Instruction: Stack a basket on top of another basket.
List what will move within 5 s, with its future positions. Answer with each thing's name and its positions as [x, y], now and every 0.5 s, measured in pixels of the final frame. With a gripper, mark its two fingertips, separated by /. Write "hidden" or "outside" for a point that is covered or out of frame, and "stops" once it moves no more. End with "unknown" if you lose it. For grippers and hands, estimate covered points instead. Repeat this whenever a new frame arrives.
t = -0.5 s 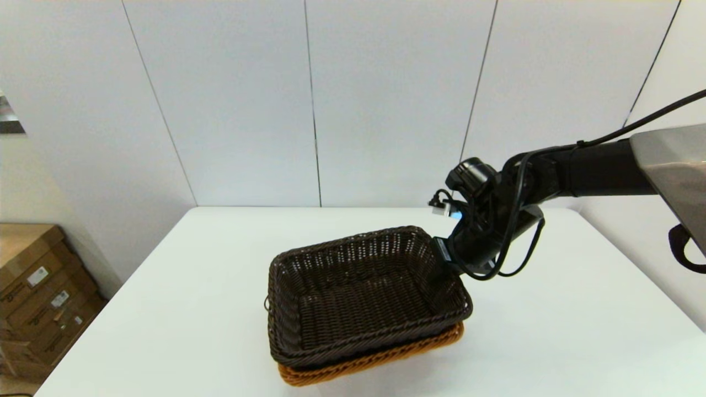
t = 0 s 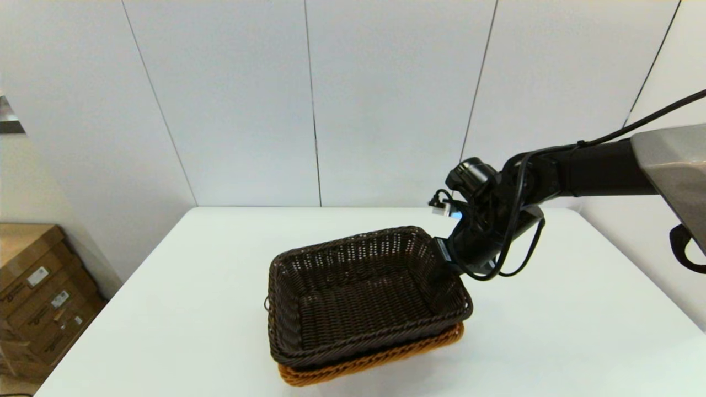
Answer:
robot's right gripper: [430, 285]/[436, 285] [429, 282]/[446, 283] [423, 274]/[456, 276] [433, 251]/[473, 257] [466, 228]/[508, 238] [541, 266]/[581, 271] [630, 329]/[672, 318] outside outside outside outside

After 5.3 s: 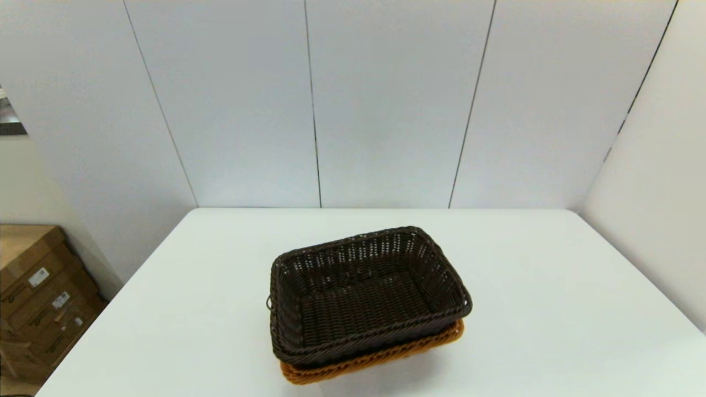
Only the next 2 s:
robot's right gripper: [72, 68]/outside outside outside stops

